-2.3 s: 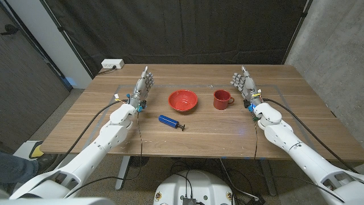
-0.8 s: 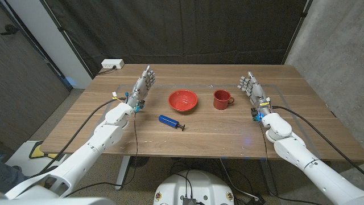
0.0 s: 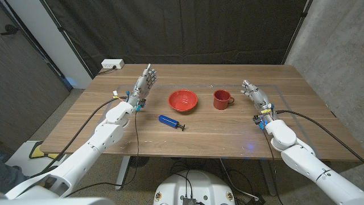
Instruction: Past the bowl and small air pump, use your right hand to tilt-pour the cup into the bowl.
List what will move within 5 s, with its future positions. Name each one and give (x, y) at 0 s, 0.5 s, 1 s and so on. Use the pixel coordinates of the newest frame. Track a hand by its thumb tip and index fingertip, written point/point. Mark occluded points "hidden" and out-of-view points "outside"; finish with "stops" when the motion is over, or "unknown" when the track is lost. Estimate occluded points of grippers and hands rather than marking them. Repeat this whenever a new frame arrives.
right hand: (245, 81)/(243, 85) (237, 88)/(242, 85) (229, 94)/(240, 86) (227, 99)/(239, 89) (225, 103)/(239, 93) (223, 105)/(237, 94) (220, 104)/(233, 93) (217, 103)/(229, 92) stops

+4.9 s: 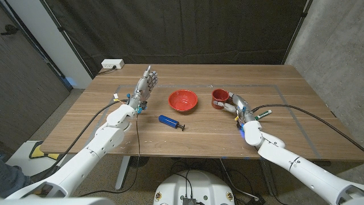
red cup: (221, 99) (220, 100) (221, 98) (222, 94) (224, 89) (224, 85) (218, 84) (213, 84) (208, 86) (206, 86) (204, 86)
left hand: (150, 66)/(155, 72) (150, 66)/(156, 72) (148, 66)/(154, 72) (146, 64)/(152, 71) (148, 63)/(153, 70) (150, 62)/(155, 68) (147, 63)/(151, 68) (143, 65)/(147, 69) (140, 66)/(144, 71) (143, 67)/(147, 72) (146, 67)/(150, 72)
right hand: (214, 102)/(227, 93) (214, 102)/(227, 93) (214, 101)/(228, 91) (215, 97)/(230, 87) (217, 92)/(232, 82) (217, 88)/(232, 78) (212, 88)/(227, 76) (206, 89)/(221, 76) (202, 91)/(214, 76) (200, 92)/(212, 76) (198, 92)/(209, 76)

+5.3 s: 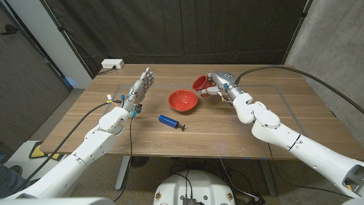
red cup: (203, 86) (200, 85) (200, 85) (200, 84) (198, 84) (195, 83) stops
right hand: (197, 93)/(207, 76) (195, 92)/(203, 75) (195, 92)/(201, 74) (196, 92)/(201, 73) (194, 93)/(197, 73) (192, 93)/(192, 73) (194, 93)/(192, 74) (196, 94)/(191, 76) (195, 95)/(189, 77) (194, 94)/(190, 76) (192, 92)/(192, 73)

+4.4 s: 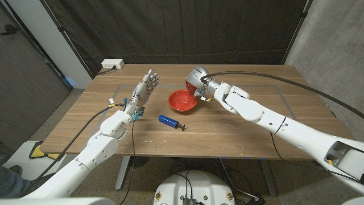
red cup: (194, 85) (195, 84) (199, 82) (206, 79) (215, 80) (223, 85) (229, 87) (233, 89) (234, 91) (235, 92) (235, 94)
right hand: (194, 95)/(189, 76) (193, 92)/(192, 74) (195, 89)/(200, 71) (200, 85)/(210, 69) (209, 83)/(222, 71) (215, 87)/(231, 78) (222, 88)/(238, 81) (225, 91)/(242, 84) (227, 93)/(243, 86) (227, 94)/(244, 88) (228, 95)/(245, 89)

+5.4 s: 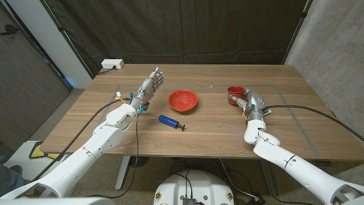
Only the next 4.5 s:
right hand: (229, 96)/(245, 91) (229, 97)/(246, 92) (229, 98)/(245, 92) (228, 99)/(245, 93) (228, 98)/(244, 92) (228, 96)/(243, 89) (228, 94)/(242, 87) (232, 87)/(241, 84) (238, 78)/(240, 80) (242, 71)/(239, 78)

